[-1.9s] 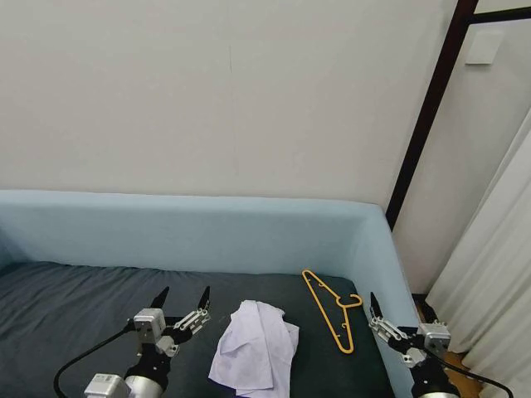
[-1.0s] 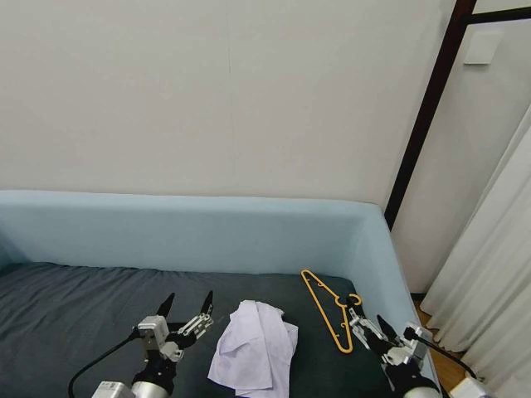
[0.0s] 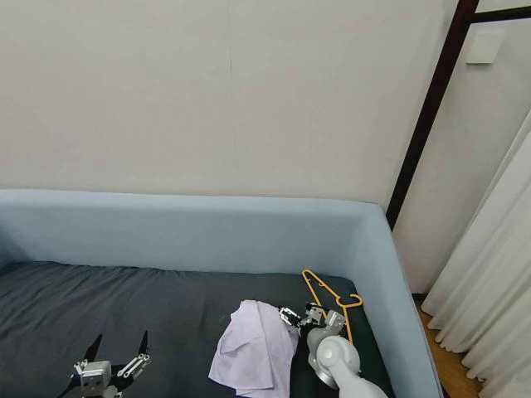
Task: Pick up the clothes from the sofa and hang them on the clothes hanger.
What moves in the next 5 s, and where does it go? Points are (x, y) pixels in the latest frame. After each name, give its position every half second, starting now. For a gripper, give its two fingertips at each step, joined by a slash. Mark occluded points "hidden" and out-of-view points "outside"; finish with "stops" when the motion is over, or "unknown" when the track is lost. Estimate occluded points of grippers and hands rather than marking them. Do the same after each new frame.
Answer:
lavender shirt: (255, 352) (255, 352) (255, 352) (255, 352) (255, 352) (255, 352) (255, 352) (255, 352) (258, 344) (266, 311) (270, 255)
robot's left gripper: (103, 338)/(145, 333) (98, 341)/(141, 335) (92, 342)/(136, 336) (99, 340)/(142, 335) (100, 338)/(142, 333) (99, 337)/(141, 332) (99, 336)/(140, 330) (96, 336)/(139, 330) (94, 336)/(137, 330) (95, 335)/(138, 327) (89, 333)/(133, 324)
robot's right gripper: (303, 322)/(283, 308) (290, 323)/(274, 315) (283, 317)/(279, 315) (281, 321)/(281, 321) (285, 317)/(284, 317) (288, 323)/(280, 320) (286, 326)/(271, 321) (283, 328)/(273, 325) (281, 321)/(281, 321) (287, 253)/(287, 253) (288, 173)/(288, 173)

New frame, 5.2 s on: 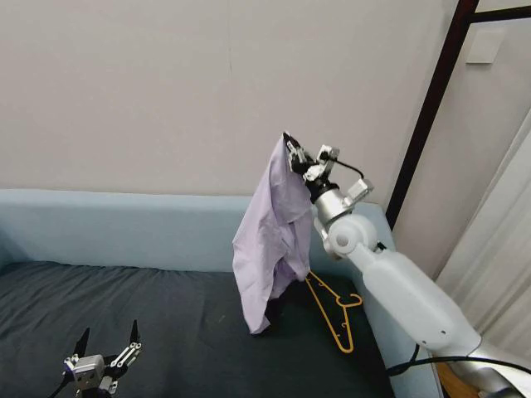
lavender shirt: (271, 232) (286, 203) (260, 317) (251, 343) (251, 343) (251, 343) (251, 343) (251, 343) (251, 342) (258, 307) (273, 261)
robot's left gripper: (89, 331)/(133, 323) (89, 330)/(132, 322) (87, 332)/(131, 323) (82, 332)/(126, 323) (83, 329)/(126, 320) (79, 327)/(123, 319) (72, 330)/(117, 321) (72, 331)/(117, 322) (70, 331)/(116, 321) (72, 327)/(117, 317) (68, 325)/(114, 313)
robot's right gripper: (287, 135)/(287, 135) (291, 61)/(291, 61) (255, 275)/(255, 275) (240, 348)/(235, 350) (262, 327)/(244, 324) (288, 317)/(264, 311) (284, 318)/(261, 318) (273, 319)/(264, 320) (268, 306)/(267, 306) (274, 222)/(274, 222) (304, 112)/(304, 112)

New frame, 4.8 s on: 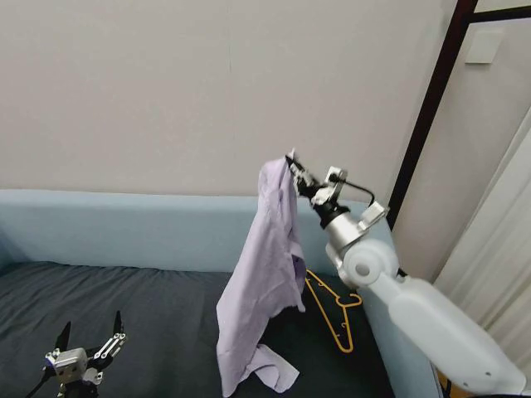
lavender shirt: (262, 282) (290, 230) (325, 223) (274, 333) (275, 338) stops
robot's left gripper: (71, 325)/(116, 314) (68, 323)/(114, 311) (75, 322)/(119, 310) (54, 333)/(102, 319) (43, 338)/(92, 324) (69, 328)/(113, 315) (71, 327)/(115, 315) (63, 329)/(108, 317) (66, 328)/(110, 316) stops
robot's right gripper: (287, 164)/(287, 164) (335, 50)/(335, 50) (320, 32)/(320, 32) (233, 249)/(233, 249) (228, 282)/(222, 286) (283, 308)/(267, 328) (290, 340)/(275, 369) (296, 346)/(282, 373) (300, 333)/(288, 354) (297, 342)/(293, 351) (291, 340)/(291, 341)

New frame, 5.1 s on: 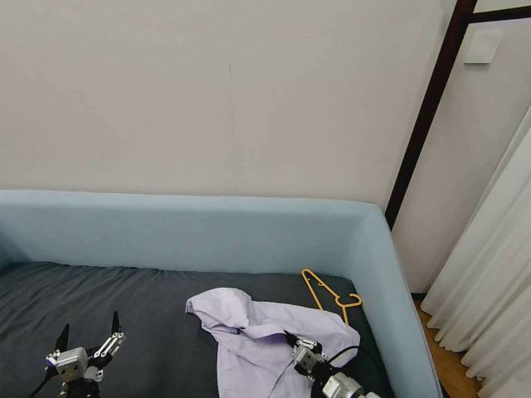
lavender shirt: (274, 337) (257, 313) (286, 251) (341, 185) (302, 332) (303, 337) (303, 337) (303, 337) (303, 337) (303, 337) (294, 313)
robot's left gripper: (69, 327)/(113, 314) (73, 327)/(117, 314) (74, 323)/(118, 310) (73, 322)/(117, 310) (69, 326)/(114, 312) (55, 338)/(101, 322) (76, 332)/(119, 319) (80, 329)/(122, 316) (70, 330)/(114, 317) (72, 330)/(115, 317) (118, 308)/(154, 301)
robot's right gripper: (286, 333)/(286, 333) (282, 225)/(281, 225) (321, 106)/(321, 106) (369, 44)/(369, 44) (293, 256)/(293, 257) (282, 298)/(282, 298) (300, 306)/(286, 311) (301, 337)/(275, 344) (290, 340)/(279, 342) (289, 330)/(289, 330) (286, 231)/(286, 231)

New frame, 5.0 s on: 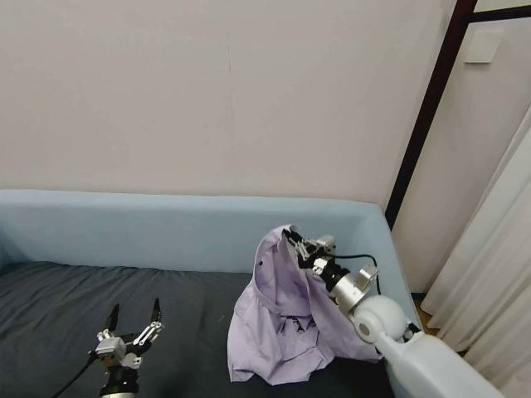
lavender shirt: (294, 313) (287, 296) (289, 282) (293, 278) (294, 281) (296, 280) (297, 280) (298, 281) (292, 275) (266, 250) (247, 247)
robot's left gripper: (118, 308)/(154, 301) (191, 283)/(221, 298) (227, 297)/(254, 317) (243, 305)/(270, 323) (252, 269)/(280, 285) (254, 256)/(282, 263) (246, 257)/(266, 262) (253, 258)/(265, 261) (256, 263)/(256, 263) (220, 202)/(221, 202) (214, 149)/(214, 149)
robot's right gripper: (286, 231)/(286, 231) (287, 192)/(287, 192) (301, 176)/(301, 176) (308, 172)/(308, 172) (305, 181)/(305, 181) (303, 180)/(303, 180) (308, 180)/(308, 180) (308, 185)/(308, 185) (310, 185)/(310, 185) (321, 180)/(321, 180) (327, 142)/(327, 142)

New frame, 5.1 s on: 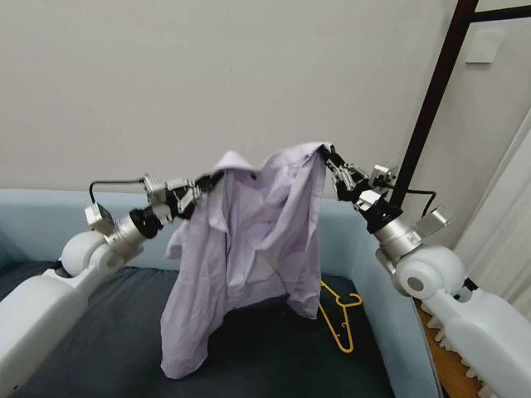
lavender shirt: (244, 250) (246, 313) (253, 313) (253, 313) (252, 312) (252, 311) (252, 309) (247, 268) (236, 247) (234, 273) (235, 306)
robot's left gripper: (219, 172)/(219, 172) (228, 271)/(229, 273) (218, 298)/(233, 313) (209, 307)/(237, 322) (225, 322)/(250, 328) (240, 312)/(251, 313) (232, 308)/(232, 308) (192, 214)/(192, 214) (151, 115)/(151, 115) (195, 213)/(195, 213) (199, 258)/(199, 258)
robot's right gripper: (324, 148)/(324, 148) (271, 222)/(270, 222) (273, 221)/(273, 222) (275, 218)/(275, 218) (278, 217)/(278, 217) (281, 215)/(281, 215) (284, 214)/(283, 214) (309, 186)/(309, 186) (329, 138)/(329, 138) (309, 233)/(309, 233) (290, 273)/(289, 273)

